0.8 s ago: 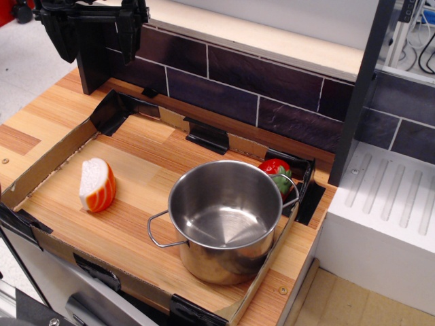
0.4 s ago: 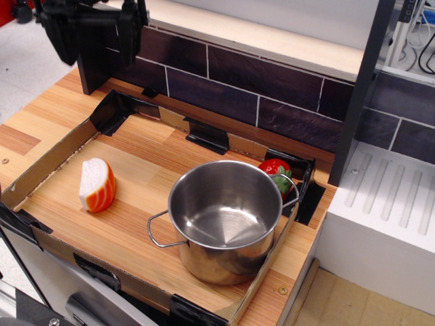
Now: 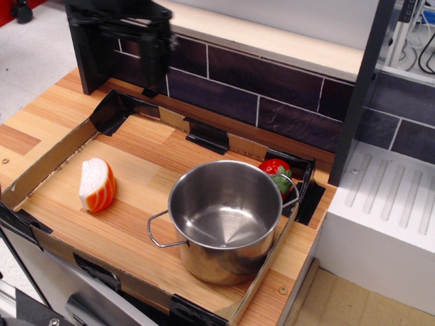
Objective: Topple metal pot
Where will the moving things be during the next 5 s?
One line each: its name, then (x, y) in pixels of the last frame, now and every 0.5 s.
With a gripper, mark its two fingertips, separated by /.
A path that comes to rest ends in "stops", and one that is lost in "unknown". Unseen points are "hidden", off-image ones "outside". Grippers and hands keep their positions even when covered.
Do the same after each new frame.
metal pot: (225, 223) (225, 223) (225, 223) (225, 223) (225, 223) (223, 215) (207, 206) (199, 210) (190, 214) (175, 220) (164, 223)
black robot gripper: (99, 78)/(154, 88) (155, 117)/(207, 138) (201, 158)/(253, 187) (228, 198)/(284, 231) (235, 215)/(279, 242) (249, 224)/(267, 235) (232, 202)/(244, 209) (214, 187)/(226, 193) (197, 172)/(207, 176) (178, 163)/(192, 168) (156, 143)/(183, 153)

